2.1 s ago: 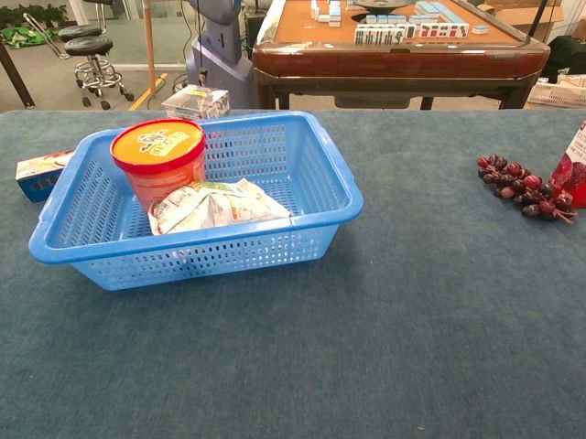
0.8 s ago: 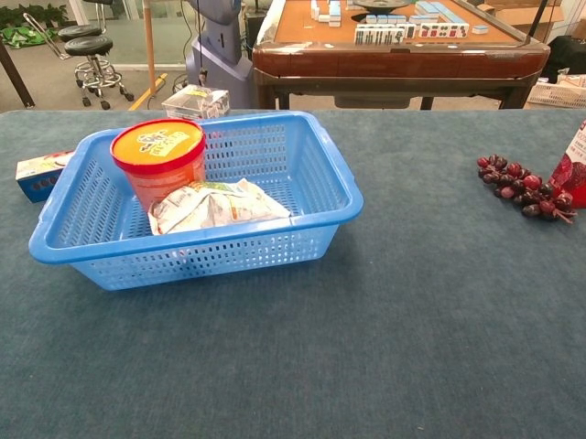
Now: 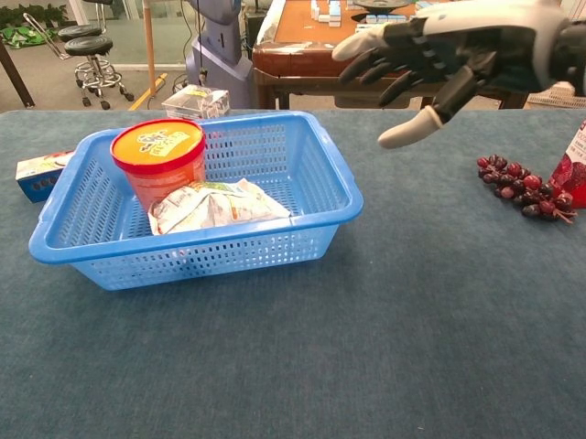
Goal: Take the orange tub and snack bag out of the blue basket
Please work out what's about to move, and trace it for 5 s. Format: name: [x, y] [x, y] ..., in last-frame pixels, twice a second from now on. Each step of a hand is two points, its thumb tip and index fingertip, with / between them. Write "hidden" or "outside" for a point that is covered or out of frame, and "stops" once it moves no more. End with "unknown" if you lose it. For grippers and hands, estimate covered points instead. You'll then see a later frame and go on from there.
orange tub with red rim: [162, 169] [162, 169] [162, 169] [160, 170] [152, 175] [153, 158] [177, 115] [275, 48] [395, 63] [421, 132] [420, 184]
five-fingered robot hand: [382, 141]/[335, 55] [280, 166]/[254, 90] [223, 175]/[211, 103] [183, 177]/[183, 110] [163, 182]/[167, 117] [163, 160]/[171, 100] [190, 107]/[201, 59] [295, 31]/[303, 0] [418, 51]/[421, 13] [446, 120]/[439, 76] [469, 161]/[448, 106]

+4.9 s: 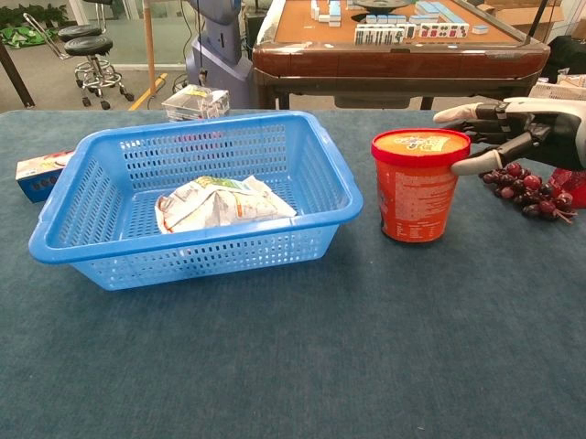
white snack bag: [222, 207] [222, 207] [222, 207] [222, 207] [222, 207] [221, 205] [219, 181] [268, 86] [379, 63] [358, 159] [358, 159]
five-fingered robot hand: [454, 168]/[436, 118] [526, 134]/[497, 56] [492, 104]/[427, 12] [310, 155]/[254, 84] [243, 192]/[209, 136] [229, 222]/[198, 177] [214, 190]/[205, 145] [261, 91]/[266, 40] [381, 41]/[386, 0] [419, 48]/[412, 0] outside

